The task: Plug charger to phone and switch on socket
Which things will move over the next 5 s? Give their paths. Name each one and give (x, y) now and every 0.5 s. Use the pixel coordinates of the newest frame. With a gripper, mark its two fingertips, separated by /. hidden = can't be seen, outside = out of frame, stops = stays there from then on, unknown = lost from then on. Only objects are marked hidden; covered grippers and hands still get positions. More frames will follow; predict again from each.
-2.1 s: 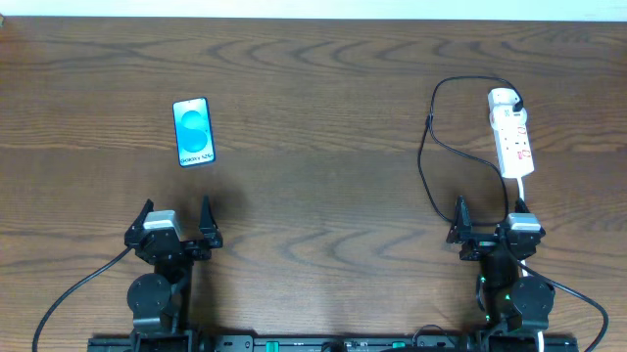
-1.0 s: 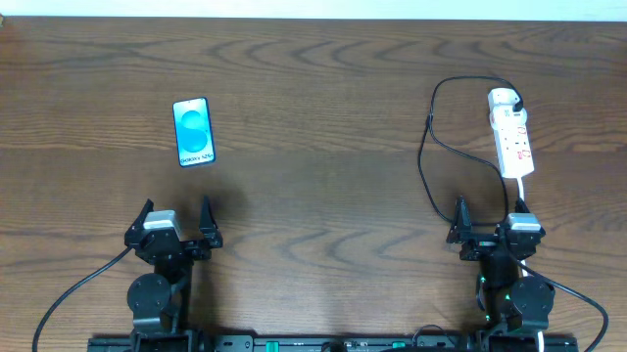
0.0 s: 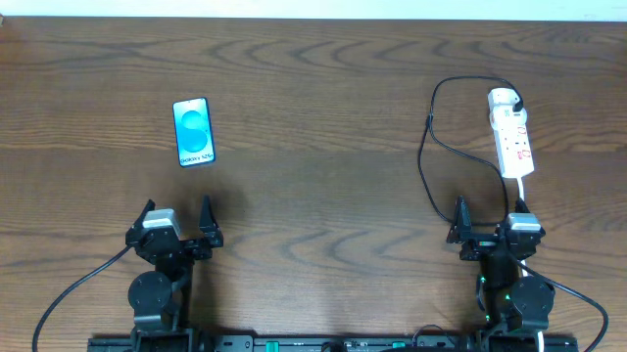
robot's left gripper: (154, 202)/(205, 198) (140, 192)/(195, 186) (150, 150)/(204, 148) (172, 132)/(224, 137) (177, 144)/(227, 148) (181, 145)/(229, 148) (165, 123)/(218, 123) (146, 98)/(200, 90) (148, 90)/(198, 79) (166, 112)/(211, 104) (169, 115)/(212, 108)

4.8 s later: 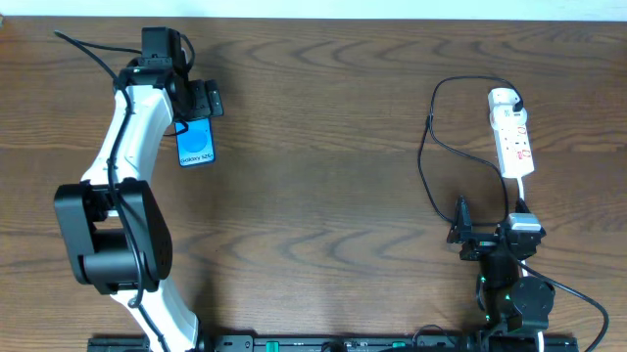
blue Galaxy smartphone: (194, 132) (194, 132) (194, 132) (194, 132) (194, 132) (194, 132) (194, 132) (194, 132) (197, 135) (205, 139) (224, 147)
robot's left gripper: (168, 113)/(213, 105) (171, 122)/(214, 115) (159, 126)/(201, 117) (166, 124)/(208, 117) (171, 126)/(212, 119) (174, 126)/(214, 121) (176, 128)/(211, 123) (179, 129)/(208, 125) (179, 132)/(209, 127) (181, 127)/(210, 118) (208, 146)/(233, 132)

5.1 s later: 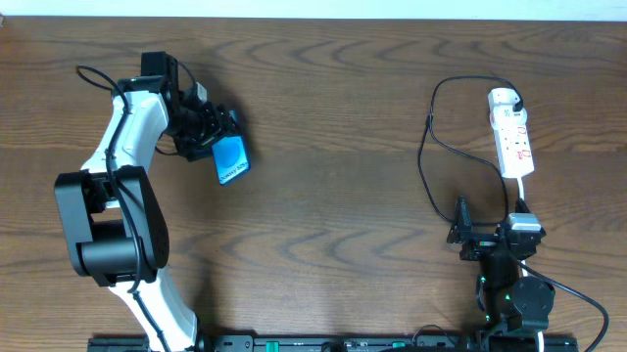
blue Galaxy smartphone: (228, 149) (247, 148) (288, 151) (317, 146) (347, 142) (366, 140) stops
robot's left gripper: (214, 148)/(239, 133) (237, 150)/(257, 131) (277, 155)/(297, 134) (326, 146)/(346, 124) (352, 144)/(369, 117) (358, 145)/(374, 116) stops
robot's right gripper: (462, 199)/(515, 201) (462, 199)/(515, 201) (462, 199)/(515, 201) (462, 199)/(515, 201) (462, 199)/(515, 201) (462, 199)/(515, 201) (462, 199)/(515, 201) (462, 199)/(515, 201) (475, 191)/(488, 207) (479, 190)/(473, 208) (478, 188)/(494, 195)

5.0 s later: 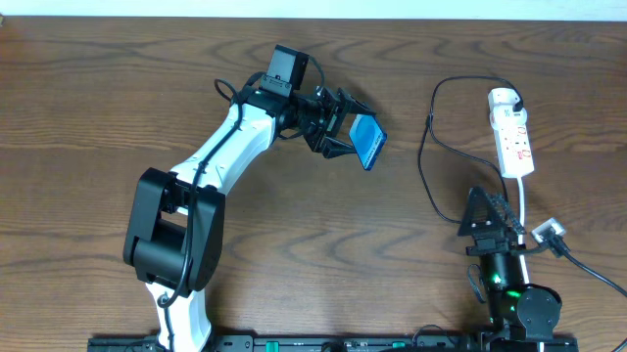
blue Galaxy smartphone: (367, 140) (367, 140) (367, 140) (367, 140) (367, 140) (367, 140) hidden hidden hidden hidden (413, 106)
robot's left gripper: (359, 146)/(374, 116) (359, 146)/(374, 116) (359, 146)/(374, 116) (359, 146)/(374, 116) (358, 146)/(374, 117) (358, 146)/(374, 117) (358, 146)/(374, 117) (358, 146)/(374, 117) (358, 146)/(374, 116) (359, 144)/(374, 116) (308, 121)/(322, 80)
robot's right gripper: (478, 188)/(494, 195) (474, 172)/(503, 182) (447, 132)/(482, 153) (411, 130)/(452, 147) (387, 137)/(425, 152) (367, 135)/(403, 147) (362, 142)/(385, 147) (361, 137)/(376, 141) (363, 136)/(365, 136) (363, 138)/(363, 138) (386, 116)/(386, 116)

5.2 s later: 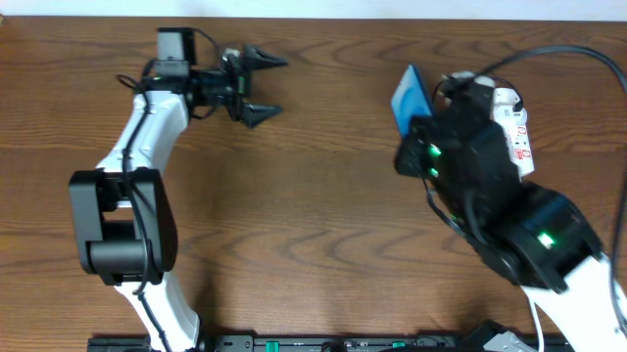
blue Galaxy smartphone: (413, 106) (389, 110) (364, 114) (340, 118) (341, 117) (342, 117) (328, 119) (315, 121) (311, 114) (309, 111) (307, 118)
robot's left gripper: (282, 107)/(289, 64) (256, 70)/(253, 36) (250, 72)/(251, 71) (228, 175)/(263, 177) (249, 147)/(278, 143) (295, 141)/(318, 118) (302, 127)/(317, 94) (305, 111)/(310, 83) (305, 103)/(306, 96) (305, 100)/(305, 99) (303, 98)/(303, 96)
robot's right gripper: (415, 119)/(415, 119) (465, 137)/(465, 137) (399, 110)/(399, 110) (348, 120)/(349, 120) (343, 127)/(343, 127) (346, 122)/(346, 122) (327, 122)/(327, 122) (315, 122)/(315, 122) (315, 117)/(315, 117) (317, 114)/(317, 120) (319, 112)/(321, 126)

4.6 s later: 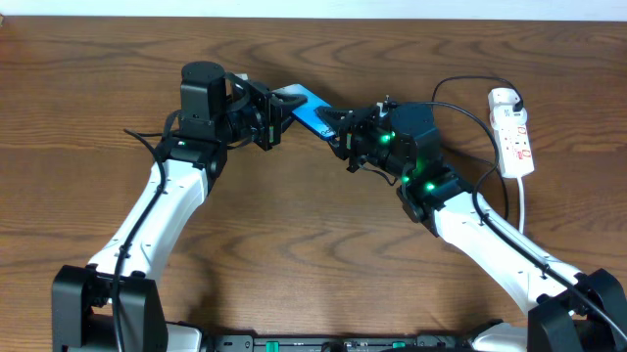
blue Galaxy smartphone: (309, 111) (306, 120) (304, 128) (300, 137) (299, 141) (299, 146) (299, 151) stops
robot's left gripper: (305, 100)/(305, 98) (303, 97)/(303, 95) (300, 112)/(300, 112) (297, 121)/(299, 121) (296, 125)/(297, 125) (294, 135)/(295, 134) stops
robot's right gripper: (317, 114)/(317, 122) (319, 112)/(325, 126) (321, 113)/(358, 114) (379, 149)/(423, 156) (398, 154)/(446, 161) (420, 145)/(462, 158) (410, 144)/(434, 156) (412, 148)/(421, 152) (399, 190)/(408, 192) (393, 156)/(416, 159) (399, 159)/(407, 160)

